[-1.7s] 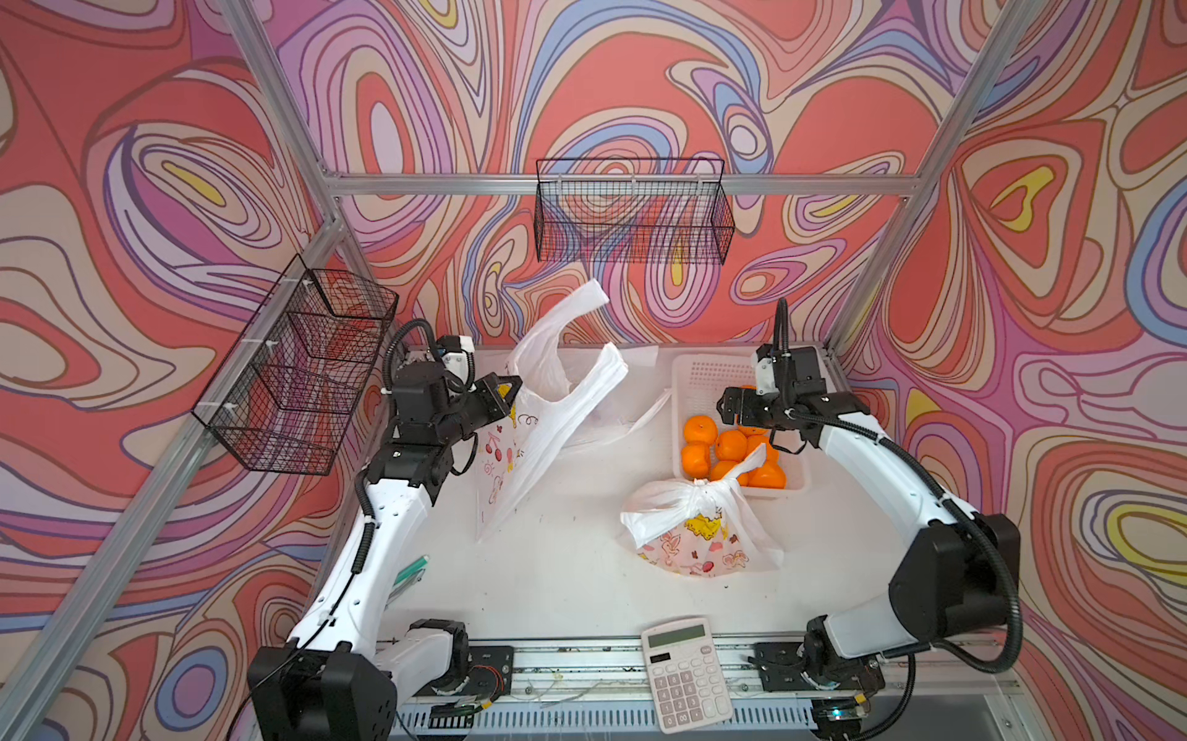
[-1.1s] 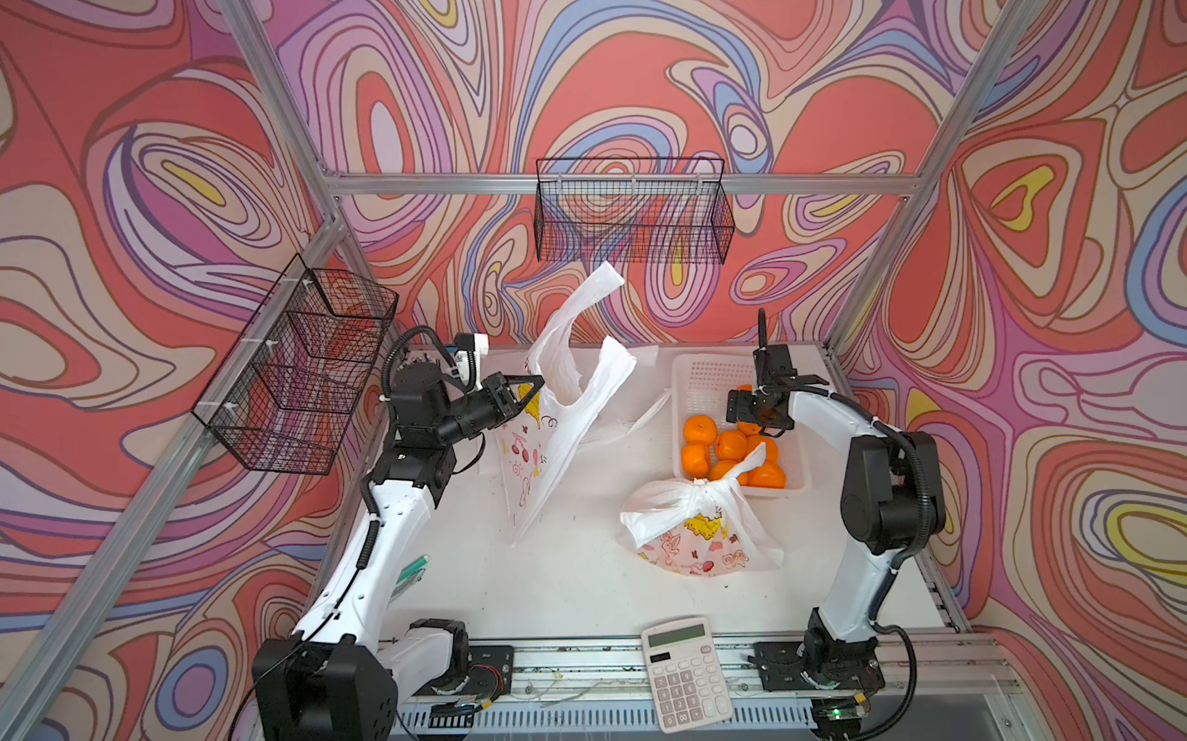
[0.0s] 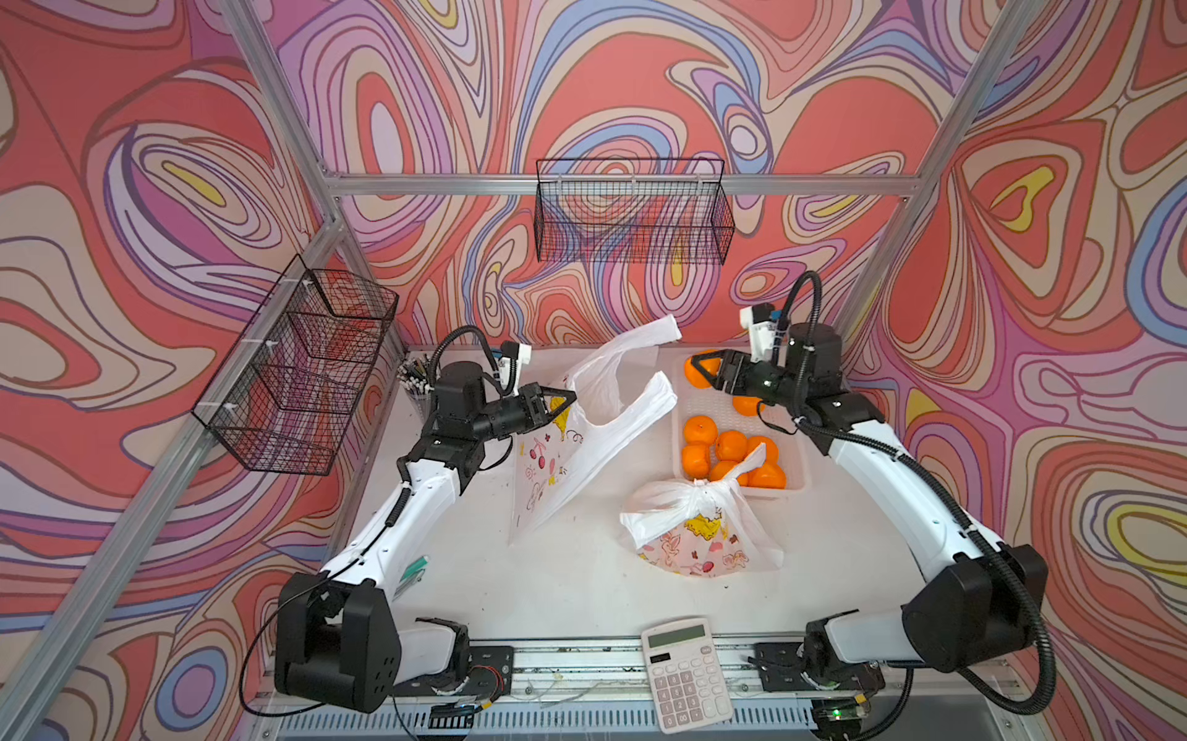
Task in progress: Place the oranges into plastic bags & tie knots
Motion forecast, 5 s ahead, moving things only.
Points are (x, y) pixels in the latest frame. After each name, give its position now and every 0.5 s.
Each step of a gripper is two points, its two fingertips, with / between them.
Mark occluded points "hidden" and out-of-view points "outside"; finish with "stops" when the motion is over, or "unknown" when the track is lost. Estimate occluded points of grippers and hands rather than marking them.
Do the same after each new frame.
white printed plastic bag: (584, 433) (586, 444) (589, 455) (590, 459) (589, 454) (586, 454) stops
orange: (747, 402) (747, 402) (747, 402) (747, 402) (747, 402) (747, 402) (746, 402) (713, 381) (644, 402) hidden hidden
robot's right gripper: (693, 360)/(710, 363) (607, 393)/(618, 392) (592, 411)/(613, 410) (616, 401)/(641, 399) (714, 366)/(748, 374) (725, 389)/(763, 395) (728, 397)/(756, 401) (728, 384)/(755, 389) (618, 408)/(638, 401) (581, 431)/(607, 425) (604, 396)/(633, 387)

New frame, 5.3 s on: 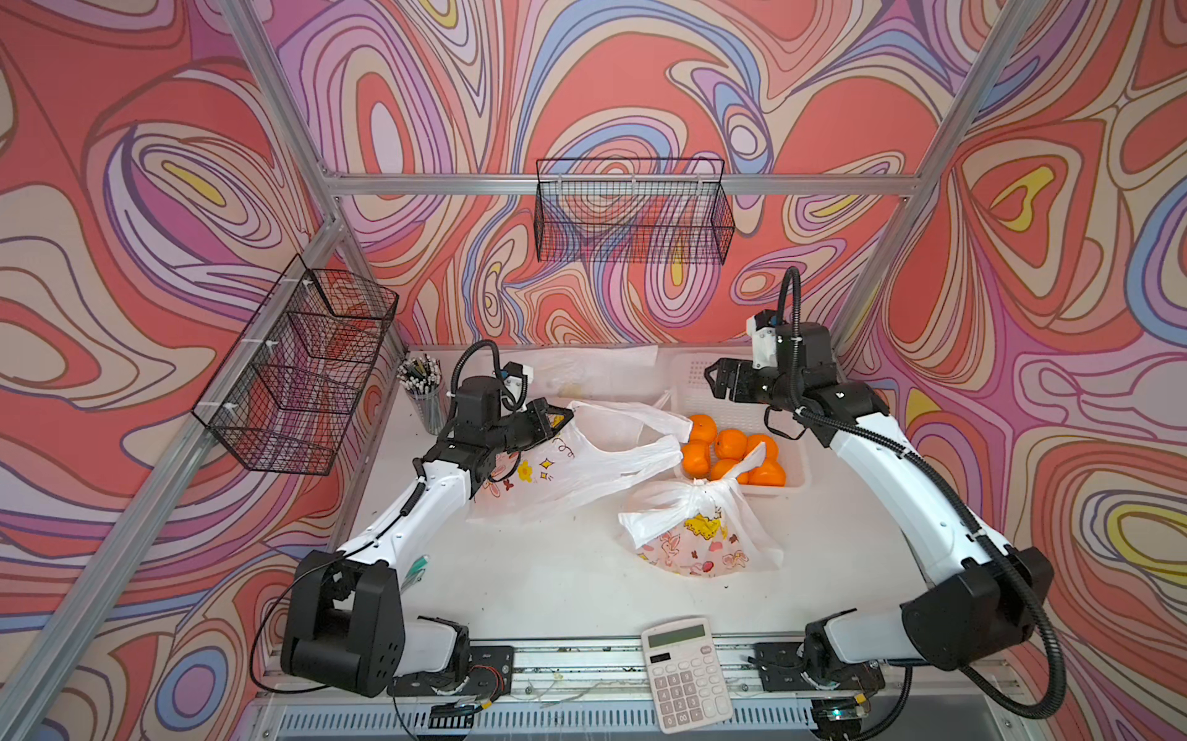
orange: (760, 450) (760, 450) (755, 445) (750, 436) (667, 400) (593, 439) hidden hidden hidden hidden hidden
robot's right gripper: (705, 373)/(745, 376) (745, 425)/(784, 429) (742, 448)/(777, 452) (744, 431)/(769, 435) (638, 404)/(658, 400) (579, 446)/(599, 441) (571, 437)/(598, 429) (650, 376)/(684, 373) (758, 442)/(794, 447) (751, 468)/(785, 471) (766, 467)/(798, 471)

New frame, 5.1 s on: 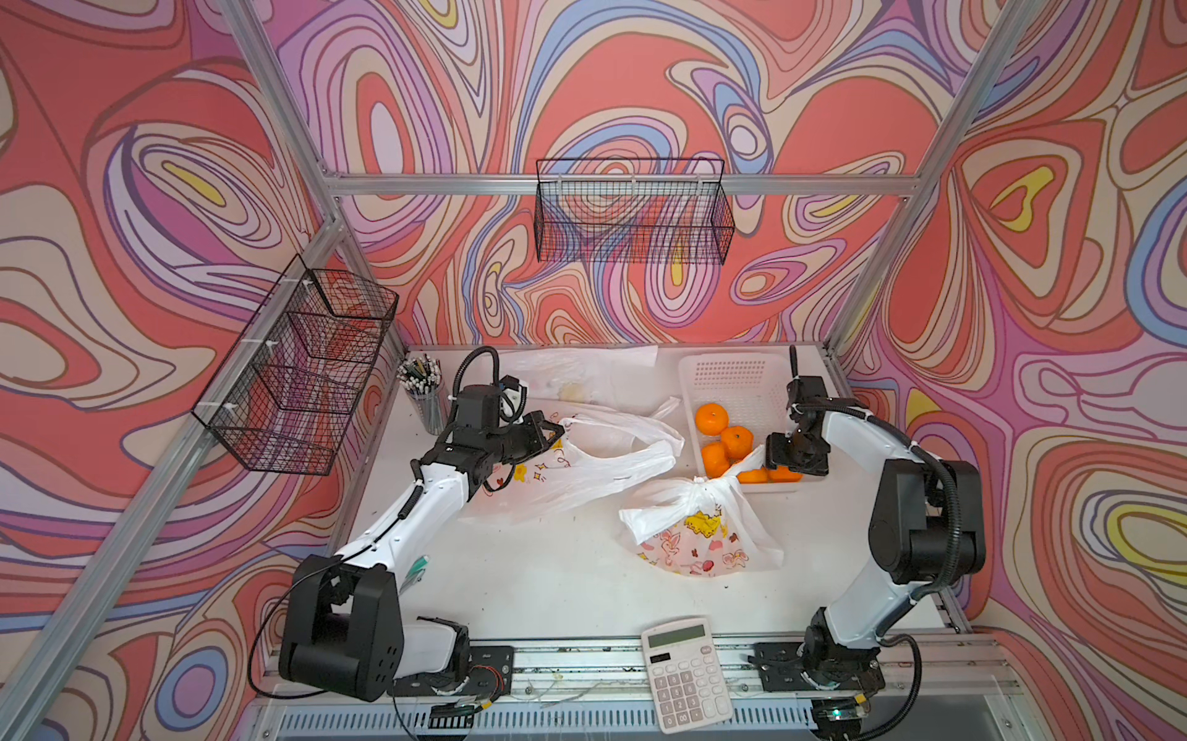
white printed plastic bag: (575, 461) (575, 461) (574, 462) (569, 463) (563, 464) (562, 466) (565, 466) (566, 465) (572, 457) (593, 439) (622, 426)
orange: (784, 469) (799, 446) (810, 428) hidden hidden hidden hidden hidden hidden hidden hidden
orange: (710, 419) (727, 416) (740, 413) (740, 413) (740, 413) (740, 413) (740, 413) hidden hidden (740, 413) (740, 413)
orange: (716, 459) (732, 454) (746, 450) hidden hidden hidden hidden (746, 450) stops
orange: (736, 441) (752, 439) (764, 437) (764, 437) (764, 437) (764, 437) hidden (764, 437) hidden (764, 437) (764, 437)
orange: (749, 474) (765, 470) (777, 467) hidden hidden hidden hidden (777, 467) stops
white plastic basket: (751, 419) (768, 417) (781, 415) stops
robot's left gripper: (562, 430)/(562, 430) (562, 430)/(562, 429) (564, 430)/(564, 430) (564, 428)/(564, 428) (565, 425)/(565, 425) (565, 424)/(566, 424) (564, 427)/(565, 427) (564, 427)/(565, 427) (561, 425)/(561, 425) (554, 383)/(571, 382) (619, 425)/(643, 446)
robot's right gripper: (771, 467)/(802, 471) (802, 461)/(828, 466) (795, 412)/(819, 419) (622, 413)/(639, 408) (592, 447)/(611, 443) (572, 450)/(599, 445) (625, 395)/(656, 389) (651, 439)/(677, 438) (651, 425)/(651, 425) (639, 335)/(639, 335) (653, 333)/(653, 333)

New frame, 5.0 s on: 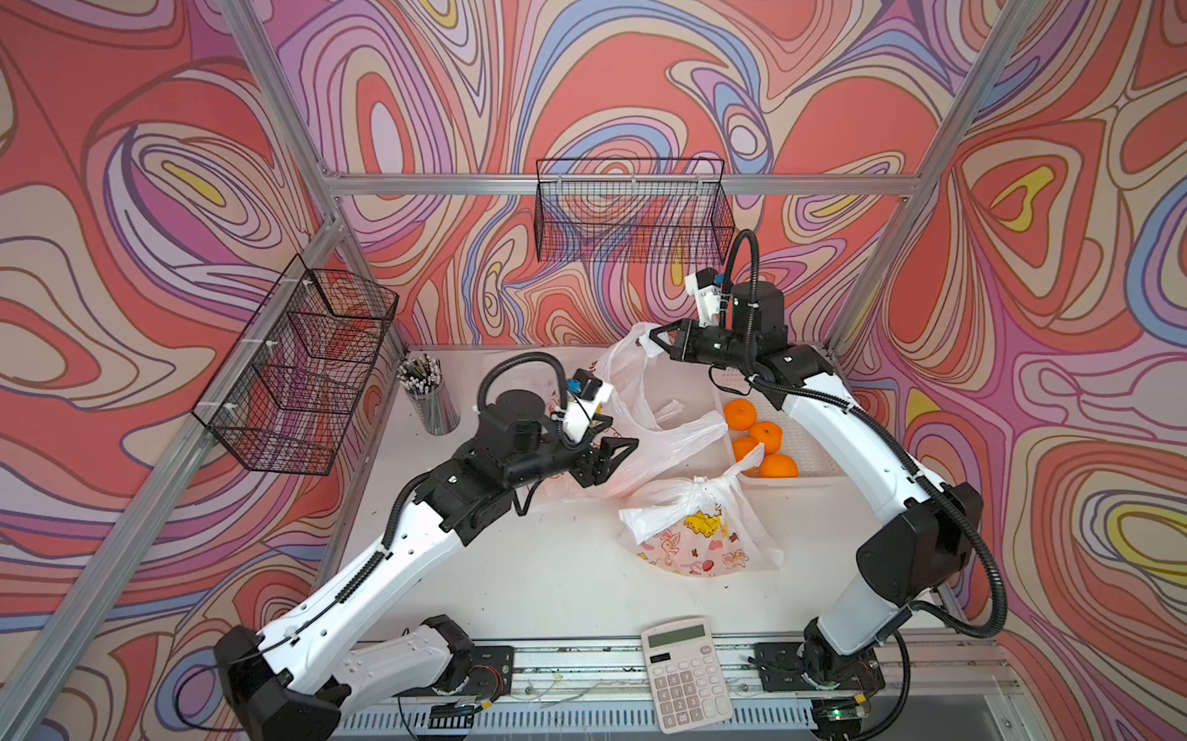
white printed plastic bag: (621, 426) (620, 418) (614, 411) (612, 408) (619, 413) (627, 416) (635, 413) (653, 422) (653, 427) stops
robot's left gripper: (613, 421)/(636, 442) (674, 423)/(704, 449) (703, 417)/(733, 445) (713, 420)/(741, 445) (713, 440)/(714, 441) (614, 380)/(614, 380) (576, 352)/(576, 352) (602, 360)/(603, 360) (612, 365)/(612, 365) (615, 369)/(615, 369) (587, 359)/(604, 379)
robot's right gripper: (652, 333)/(652, 333) (674, 334)/(674, 334) (688, 343)/(688, 343) (691, 344)/(691, 344) (694, 342)/(694, 342) (691, 317)/(691, 317) (719, 308)/(719, 308) (737, 328)/(756, 329) (700, 401)/(709, 380) (681, 400)/(690, 372) (683, 355)/(683, 355)

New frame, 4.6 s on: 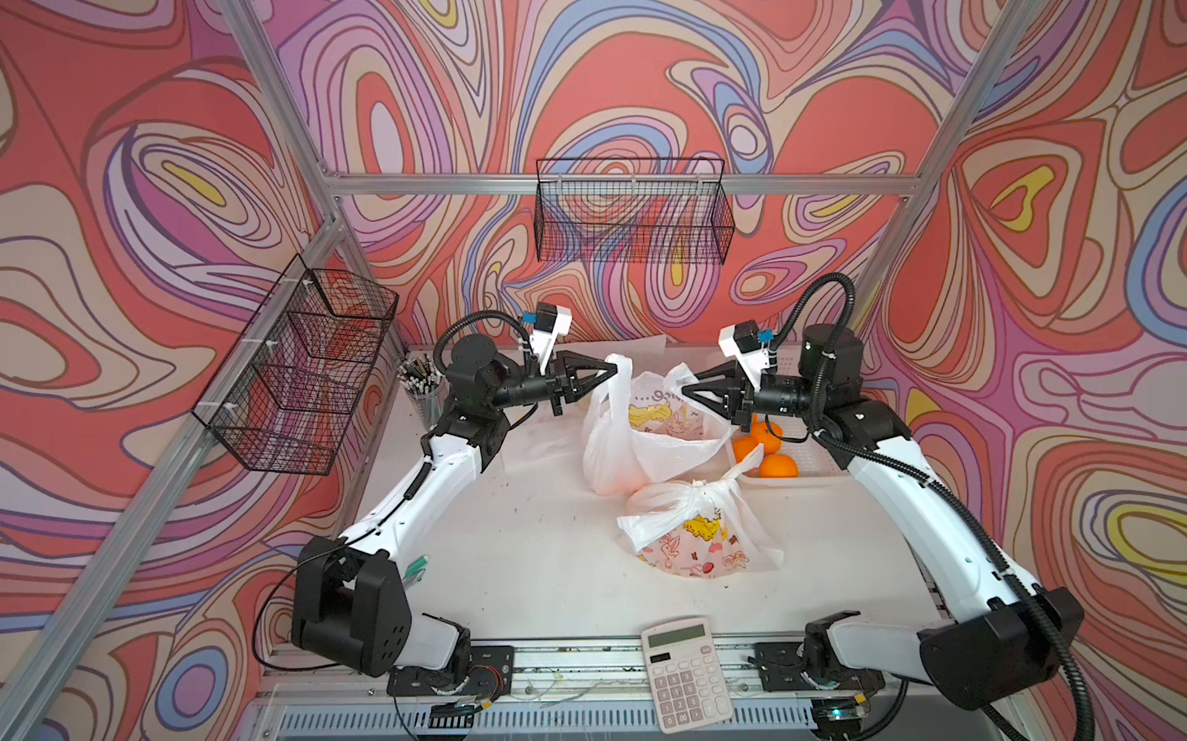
robot's left gripper: (615, 369)/(615, 369) (562, 363)/(590, 388) (520, 416)/(560, 444) (523, 427)/(561, 460) (557, 428)/(587, 460) (588, 424)/(602, 444) (585, 413)/(585, 413) (578, 411)/(578, 411) (582, 410)/(582, 411) (588, 405)/(588, 406) (593, 421)/(594, 421)
robot's right gripper: (682, 389)/(684, 384) (684, 350)/(684, 350) (686, 344)/(686, 344) (683, 346)/(683, 346) (683, 347)/(683, 347) (683, 348)/(683, 348) (729, 356)/(752, 337) (716, 408)/(729, 376) (677, 393)/(682, 360) (659, 380)/(659, 380) (674, 409)/(674, 409)

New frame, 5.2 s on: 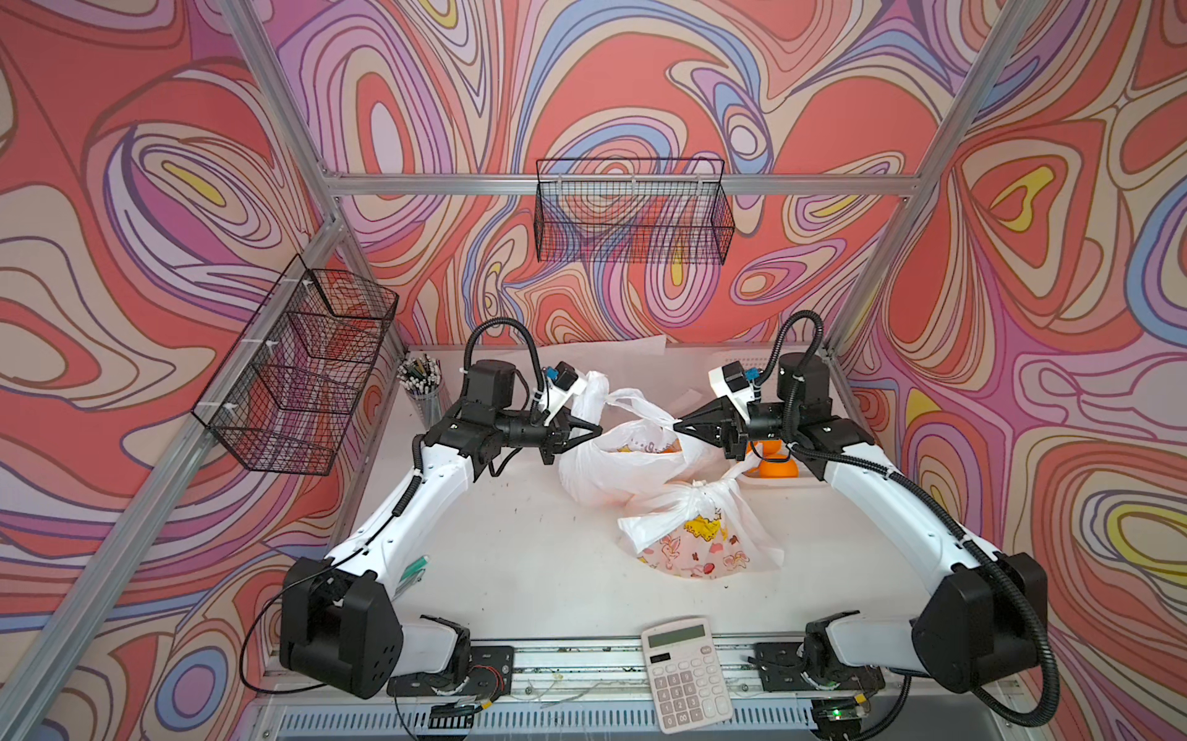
robot's left gripper: (601, 431)/(601, 432) (620, 435)/(623, 446) (629, 430)/(633, 450) (632, 435)/(633, 439) (632, 437)/(632, 438) (632, 436)/(632, 440) (630, 439)/(631, 443) (628, 432)/(629, 432) (625, 428)/(625, 429) stops
robot's right gripper: (673, 427)/(673, 427) (660, 443)/(660, 443) (655, 441)/(655, 441) (649, 442)/(648, 436) (649, 425)/(646, 392) (617, 404)/(617, 403) (625, 394)/(625, 394) (643, 415)/(643, 415) (651, 362)/(656, 339) (629, 432)/(628, 400) (622, 442)/(623, 415)

